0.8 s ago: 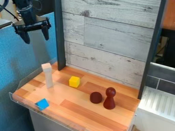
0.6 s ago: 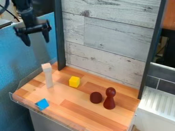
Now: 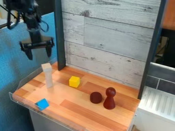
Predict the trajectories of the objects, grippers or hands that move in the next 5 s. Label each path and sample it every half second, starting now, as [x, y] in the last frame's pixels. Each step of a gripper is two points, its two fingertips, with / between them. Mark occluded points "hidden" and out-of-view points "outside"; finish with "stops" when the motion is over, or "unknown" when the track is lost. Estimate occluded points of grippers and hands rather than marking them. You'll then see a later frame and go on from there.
small pale wooden cube: [47, 68] [47, 68] [47, 68] [46, 68] [44, 68] [42, 68] [44, 69] [48, 64] [51, 62] [57, 63] [61, 67]
black robot gripper: [31, 60]/[49, 57] [32, 61]/[51, 59] [36, 66]/[54, 65] [35, 70]/[53, 69] [36, 73]/[51, 72] [37, 76]/[49, 74] [39, 76]/[51, 75] [43, 72]/[56, 71] [46, 70]/[59, 70] [53, 70]/[64, 72] [56, 74]/[67, 76]

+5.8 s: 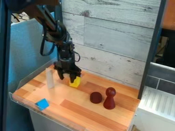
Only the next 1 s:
small pale wooden cube: [66, 74] [69, 74] [72, 74]
black robot gripper: [62, 80]/[72, 83] [64, 79]/[74, 83] [67, 79]/[77, 83]

